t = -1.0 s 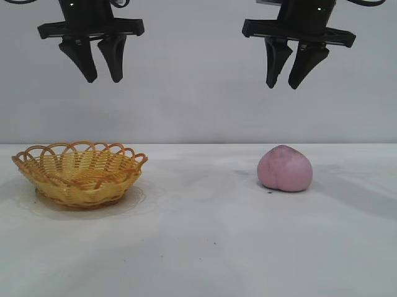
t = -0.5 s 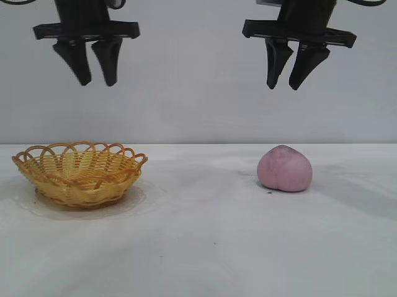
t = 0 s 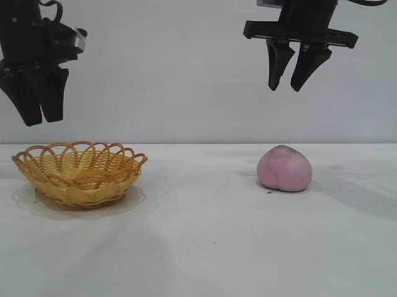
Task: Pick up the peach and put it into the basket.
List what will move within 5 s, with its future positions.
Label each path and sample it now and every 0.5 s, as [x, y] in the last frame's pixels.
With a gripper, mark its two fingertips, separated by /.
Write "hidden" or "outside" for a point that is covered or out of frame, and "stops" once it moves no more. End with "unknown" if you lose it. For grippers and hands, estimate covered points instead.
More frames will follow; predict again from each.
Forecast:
yellow wicker basket: [80, 174] [84, 174] [118, 174] [142, 175] [138, 188] stops
left gripper: [34, 125]/[55, 121] [38, 159]/[61, 159] [56, 167]/[71, 165] [65, 181]/[82, 168] [48, 200]/[88, 174] [9, 152]/[49, 127] outside outside outside outside outside
right gripper: [273, 90]/[297, 91] [274, 91]/[297, 91] [279, 93]/[303, 93] [282, 94]/[305, 93] [282, 94]/[305, 93] [281, 94]/[305, 93] [278, 93]/[301, 94] [276, 98]/[300, 99] [274, 107]/[297, 108] [276, 111]/[300, 113] [274, 152]/[297, 155]

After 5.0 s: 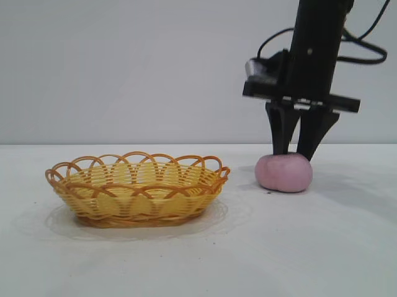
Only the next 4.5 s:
pink peach: [283, 172] [213, 113] [145, 158] [138, 181] stops
right gripper: [280, 157]/[303, 161] [212, 97]/[223, 93] [140, 141]/[154, 135] [152, 159]/[180, 155] [284, 122]/[337, 115] outside outside outside outside outside

